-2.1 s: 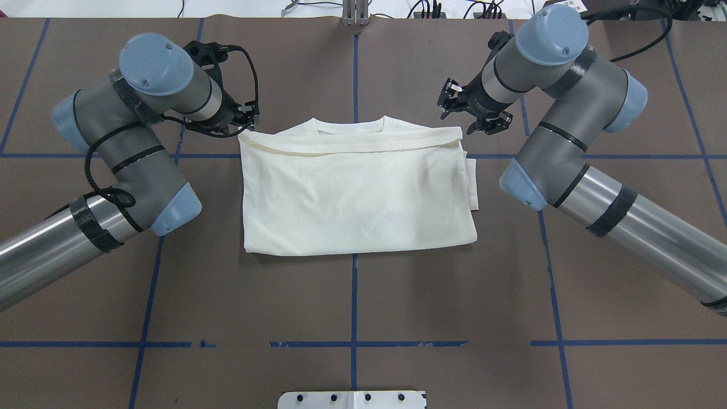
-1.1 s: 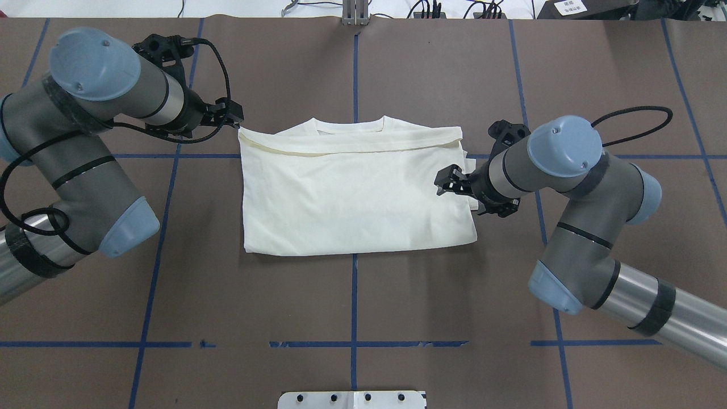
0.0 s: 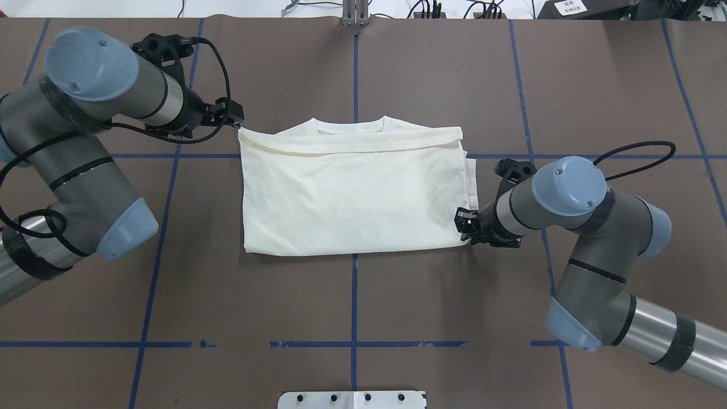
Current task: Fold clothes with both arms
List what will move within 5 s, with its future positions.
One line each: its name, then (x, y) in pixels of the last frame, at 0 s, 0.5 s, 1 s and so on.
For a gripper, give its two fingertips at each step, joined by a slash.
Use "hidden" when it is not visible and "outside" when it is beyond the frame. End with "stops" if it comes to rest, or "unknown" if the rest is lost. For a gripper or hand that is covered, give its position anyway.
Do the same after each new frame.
cream T-shirt: (358, 189) (365, 196) (404, 238) (424, 272) (431, 283) (431, 283) (431, 283) (430, 283) (429, 283) (422, 277) (405, 261)
robot's left gripper: (192, 132)/(236, 124) (193, 132)/(237, 124) (198, 138)/(241, 130) (212, 157)/(255, 147) (231, 180)/(273, 167) (278, 263)/(315, 245) (291, 303)/(324, 285) (293, 305)/(320, 290) (301, 297)/(306, 295) (293, 276)/(294, 275) (285, 207)/(287, 206)
robot's right gripper: (460, 235)/(474, 241) (472, 243)/(473, 244) (505, 321)/(506, 322) (524, 391)/(527, 391) (510, 378)/(537, 384) (504, 303)/(549, 320) (504, 279)/(548, 298) stops

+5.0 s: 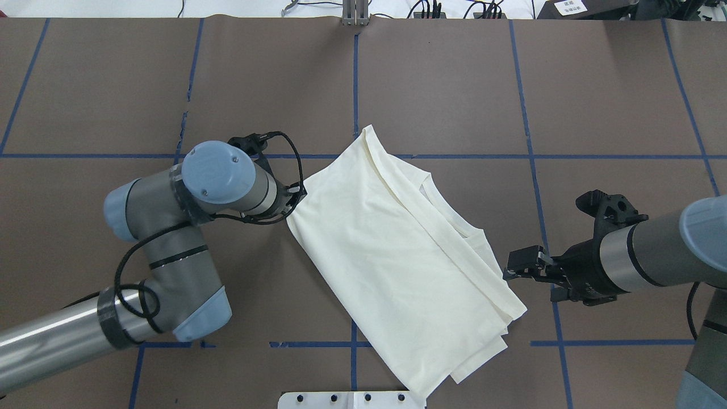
cream T-shirt: (406, 261) (380, 235) (369, 221) (364, 213) (361, 207) (357, 202) stops
robot's left gripper: (285, 208)/(287, 208) (288, 149)/(289, 148) (307, 126)/(308, 125) (306, 121)/(308, 120) (302, 115)/(304, 115) (297, 110)/(299, 109) (279, 101)/(300, 95) (249, 109)/(287, 103) (223, 136)/(266, 133) (220, 153)/(265, 151) (222, 159)/(267, 157)
robot's right gripper: (505, 275)/(549, 294) (508, 269)/(551, 289) (505, 265)/(548, 285) (504, 264)/(546, 284) (498, 261)/(540, 281) (493, 259)/(535, 279) (485, 257)/(527, 276) (464, 248)/(506, 266) (412, 262)/(458, 273) (387, 283)/(433, 286) (394, 293)/(439, 290)

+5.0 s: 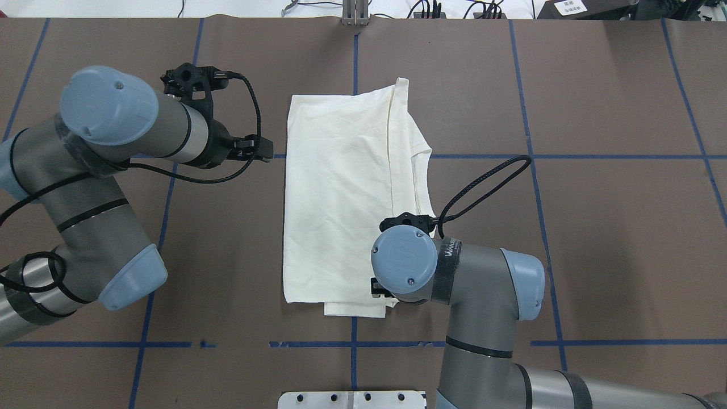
robot's left gripper: (222, 159)/(267, 157) (226, 166)/(271, 165) (227, 168)/(271, 167) (228, 169)/(273, 168) (231, 172)/(276, 171) (232, 174)/(276, 172) (243, 197)/(287, 190) (276, 280)/(313, 261) (278, 304)/(309, 287) (282, 297)/(297, 288) (286, 299)/(296, 294)
robot's right gripper: (394, 293)/(439, 290) (397, 295)/(441, 290) (402, 295)/(445, 288) (411, 289)/(454, 283) (435, 281)/(478, 274) (457, 274)/(502, 267) (440, 257)/(488, 251) (424, 254)/(473, 250) stops

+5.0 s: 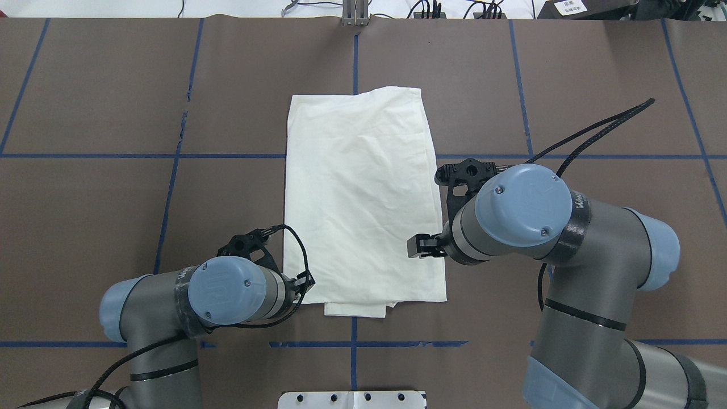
robot's right gripper: (423, 253)/(472, 250) (422, 254)/(471, 250) (407, 263)/(455, 268) (387, 269)/(430, 288) (391, 272)/(430, 294) (392, 282)/(430, 303) (390, 288)/(428, 309) (389, 287)/(427, 309) (390, 290)/(428, 311) (393, 292)/(423, 309) (399, 297)/(413, 304)

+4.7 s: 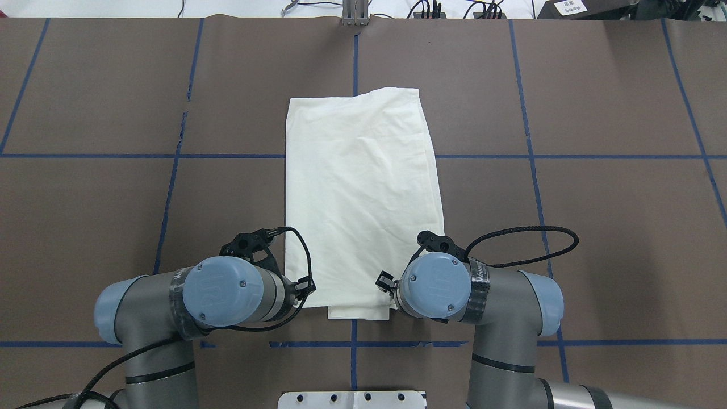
cream T-shirt: (361, 203) (362, 206) (363, 208) (363, 225) (359, 251) (357, 235) (356, 211) (355, 197) (353, 190) stops
robot's left gripper: (292, 299)/(293, 298) (292, 299)/(293, 298) (293, 299)/(294, 298) (298, 323)/(299, 323) (289, 362)/(290, 362) (290, 334)/(291, 334) (285, 244)/(286, 243) (282, 190)/(283, 190) (285, 165)/(286, 164) (283, 152)/(284, 152) (272, 142)/(287, 139)
robot's right gripper: (396, 294)/(419, 307) (403, 300)/(404, 300) (398, 296)/(399, 297) (396, 311)/(397, 311) (397, 337)/(398, 338) (397, 292)/(398, 292) (394, 214)/(395, 215) (384, 162)/(384, 162) (376, 146)/(376, 147) (377, 145)/(378, 145) (363, 130)/(384, 143)

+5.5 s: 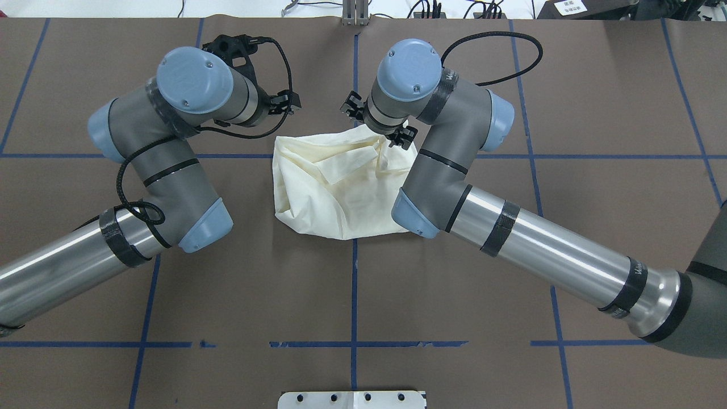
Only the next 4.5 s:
robot's left gripper: (249, 119)/(289, 110) (243, 113)/(285, 105) (242, 113)/(284, 105) (242, 114)/(283, 105) (243, 113)/(284, 104) (242, 125)/(282, 116) (265, 176)/(302, 167) (284, 198)/(321, 190) (297, 210)/(334, 203) (302, 237)/(339, 233)
robot's right gripper: (355, 121)/(391, 142) (345, 136)/(379, 159) (335, 139)/(369, 162) (348, 129)/(381, 148) (376, 113)/(411, 126) (385, 83)/(422, 95) (403, 54)/(444, 64) (415, 44)/(456, 54) (417, 43)/(458, 54) (421, 39)/(462, 50)

